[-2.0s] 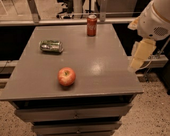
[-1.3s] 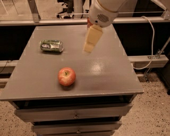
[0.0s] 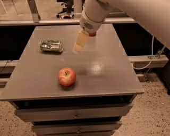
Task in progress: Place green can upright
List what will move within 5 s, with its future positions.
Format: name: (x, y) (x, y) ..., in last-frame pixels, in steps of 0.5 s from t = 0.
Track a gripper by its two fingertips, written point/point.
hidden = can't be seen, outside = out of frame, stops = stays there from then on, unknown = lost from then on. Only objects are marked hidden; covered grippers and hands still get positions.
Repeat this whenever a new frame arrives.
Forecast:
green can: (52, 46) (52, 46) (52, 46) (52, 46) (52, 46) (52, 46) (52, 46) (51, 46) (51, 46) (51, 46) (51, 42)
robot gripper: (76, 52)/(83, 24) (67, 49)/(75, 24) (59, 47)/(67, 24) (50, 46)/(59, 26) (45, 49)/(54, 30) (44, 52)/(52, 33) (44, 55)/(51, 36) (43, 58)/(49, 39) (41, 58)/(47, 40) (43, 54)/(46, 42) (43, 50)/(47, 39)

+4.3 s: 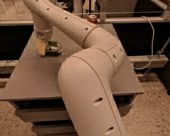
green can: (50, 47) (51, 44) (53, 33) (56, 26) (61, 20) (69, 16) (70, 16) (79, 22) (88, 28) (92, 33) (95, 37)
robot gripper: (42, 55)/(46, 43) (43, 51)/(47, 40) (44, 40)/(48, 28) (47, 33)/(51, 20) (51, 23)/(56, 10) (59, 17)/(65, 6) (60, 17)/(66, 5) (69, 22)/(76, 10) (79, 27)/(87, 17) (85, 32)/(92, 22) (88, 36)/(95, 26)

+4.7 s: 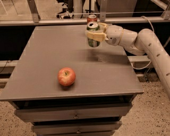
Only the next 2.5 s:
green can: (93, 35) (95, 38) (96, 41) (96, 43) stops
robot gripper: (86, 34)/(94, 24) (89, 37)/(96, 27) (89, 40)/(97, 30) (89, 42)/(97, 33) (90, 45)/(98, 36) (98, 48)/(105, 31)

